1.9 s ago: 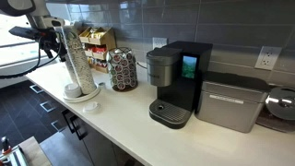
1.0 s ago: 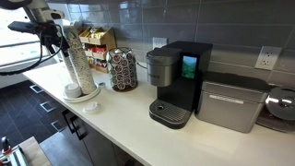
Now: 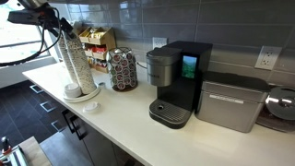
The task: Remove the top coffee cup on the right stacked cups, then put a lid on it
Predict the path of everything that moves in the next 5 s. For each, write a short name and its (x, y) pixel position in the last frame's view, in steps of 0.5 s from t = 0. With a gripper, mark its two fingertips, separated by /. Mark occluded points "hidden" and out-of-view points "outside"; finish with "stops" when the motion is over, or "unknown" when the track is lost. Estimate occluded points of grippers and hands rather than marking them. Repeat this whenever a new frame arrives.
patterned paper coffee cup: (71, 38) (71, 38) (71, 38) (71, 38) (71, 38) (71, 38) (71, 38) (71, 37) (71, 36) (70, 23) (66, 9)
gripper: (73, 38)/(59, 37) (74, 37)/(60, 35) (74, 35)/(59, 33) (74, 34)/(64, 33) (75, 33)/(65, 32) (75, 31)/(65, 30) (75, 31)/(63, 29) (74, 30)/(65, 29) (72, 27)/(63, 26) (69, 14)/(60, 13) outside

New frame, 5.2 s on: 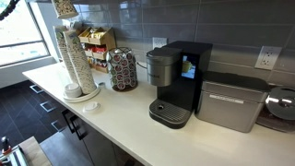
patterned paper coffee cup: (63, 6) (63, 25) (67, 37) (72, 55) (85, 77) (94, 91) (97, 97) (101, 100) (112, 98) (122, 93) (121, 93)
gripper: outside (64, 12)/(56, 17) (68, 23)/(59, 28) (75, 42)/(67, 47) (89, 68)/(79, 73) (96, 81)/(87, 86) (98, 87)/(90, 92) (100, 89)/(91, 95) (102, 88)/(88, 96) (104, 89)/(90, 97) (108, 89)/(94, 96)

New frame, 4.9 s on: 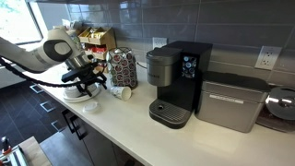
gripper: (106, 89)/(92, 96) (116, 94)/(101, 97) (119, 93)/(104, 93) (122, 91)/(107, 91) (126, 92)/(112, 91) (126, 94)/(113, 92) (124, 95)/(118, 94) (121, 92)/(120, 92) (121, 91)/(120, 92) (122, 99)/(121, 99) (121, 94)/(120, 95)

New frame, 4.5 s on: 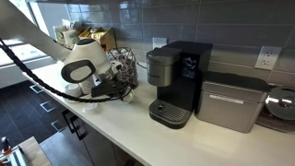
patterned paper coffee cup: (124, 95) (122, 98) (119, 101) (118, 103) stops
gripper: (122, 99)/(121, 100) (120, 94)/(119, 95) (112, 100)/(111, 101) (111, 102)/(109, 103) (117, 97)/(106, 101) (117, 95)/(101, 98) (111, 93)/(96, 94) (107, 92)/(92, 92) (94, 93)/(81, 90) (91, 99)/(78, 95) (91, 98)/(78, 95)

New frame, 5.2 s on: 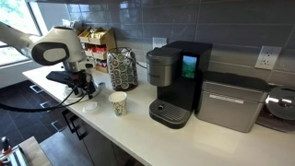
gripper: (91, 98)/(78, 95) (91, 102)/(78, 99) (94, 104)/(81, 102) (95, 105)/(83, 103) (97, 106)/(84, 104) (97, 107)/(84, 105) (96, 108)/(84, 106) (96, 108)/(84, 106) (96, 108)/(85, 106) (96, 108)/(85, 106) (98, 106)/(88, 104)

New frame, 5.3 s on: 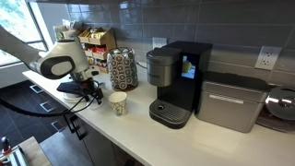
white plastic lid: (95, 104) (95, 100) (93, 96) (95, 92) (100, 89) (105, 89) (109, 90) (113, 93) (116, 95) stops
gripper: (100, 103)/(89, 102) (100, 99)/(89, 98) (98, 96)/(87, 95) (100, 90)/(89, 90) (106, 88)/(95, 87) (111, 87)/(100, 87) (115, 90)/(104, 89) (118, 92)/(107, 91) (121, 94)/(110, 92) (122, 95)/(111, 93) (123, 96)/(112, 94)

